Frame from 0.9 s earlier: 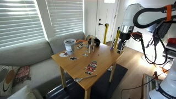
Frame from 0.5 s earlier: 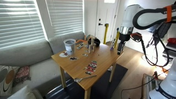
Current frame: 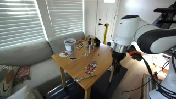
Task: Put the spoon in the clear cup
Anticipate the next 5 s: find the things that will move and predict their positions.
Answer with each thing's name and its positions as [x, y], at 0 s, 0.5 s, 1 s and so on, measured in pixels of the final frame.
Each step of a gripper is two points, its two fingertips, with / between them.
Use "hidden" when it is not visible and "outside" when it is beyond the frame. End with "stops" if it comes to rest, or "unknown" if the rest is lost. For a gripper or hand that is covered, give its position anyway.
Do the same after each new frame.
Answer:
metal spoon: [85, 78] [85, 78] [85, 78] [85, 78] [85, 78] [85, 77] [85, 77] [85, 77] [83, 74] [79, 70] [65, 52]
gripper: [113, 64]/[114, 73] [100, 65]/[102, 75] [94, 67]/[97, 77] [86, 72]/[88, 81] [81, 78]/[82, 81] [81, 75]/[81, 77] [83, 71]/[84, 79] [84, 74]/[85, 78] [85, 74]/[85, 75] [79, 70]/[79, 71] [62, 51]/[62, 51]

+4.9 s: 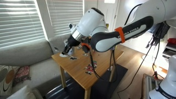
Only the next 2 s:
metal spoon: [65, 54] [62, 42] [66, 24] [63, 29] [61, 32]
gripper: [64, 54]/[63, 54] [61, 42]/[61, 43] [65, 24]/[65, 25] [62, 30]/[61, 30] [62, 31]/[61, 31]

